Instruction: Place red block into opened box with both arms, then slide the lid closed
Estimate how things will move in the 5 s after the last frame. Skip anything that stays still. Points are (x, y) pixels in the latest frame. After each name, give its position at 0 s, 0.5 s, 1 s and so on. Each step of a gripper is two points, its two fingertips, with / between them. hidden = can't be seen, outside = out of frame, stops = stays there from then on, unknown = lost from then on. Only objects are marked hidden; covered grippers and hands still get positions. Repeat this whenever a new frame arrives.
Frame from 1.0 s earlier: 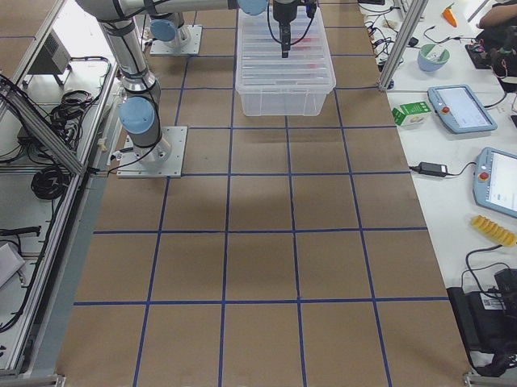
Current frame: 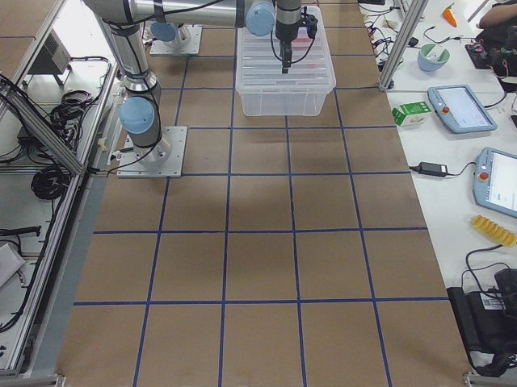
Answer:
clear plastic box lid: (284, 47) (285, 49) (285, 51) (286, 62) (287, 72) (288, 77) stops
right gripper: (285, 73)/(285, 69) (288, 91)/(288, 86) (290, 109)/(290, 104) (292, 121)/(292, 115) (293, 132)/(293, 126) (293, 129)/(293, 122) (292, 110)/(292, 104) (291, 91)/(291, 85) (288, 76)/(288, 70) (286, 66)/(286, 61) (288, 70)/(288, 66)

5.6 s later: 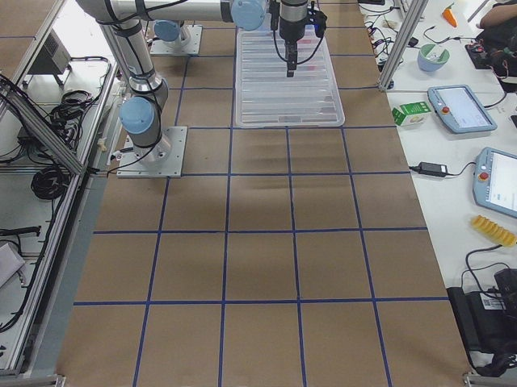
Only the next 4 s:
clear plastic box lid: (288, 77) (288, 77) (288, 77) (288, 77) (288, 77) (287, 73) (287, 64) (286, 57) (285, 50)
right gripper: (290, 77)/(290, 72) (290, 102)/(290, 97) (291, 127)/(291, 121) (291, 144)/(291, 137) (291, 150)/(291, 144) (292, 147)/(292, 141) (293, 135)/(293, 128) (294, 124)/(294, 118) (295, 114)/(295, 108)
left gripper: (276, 10)/(276, 7) (276, 15)/(276, 13) (276, 21)/(276, 18) (275, 24)/(275, 21) outside outside outside outside outside

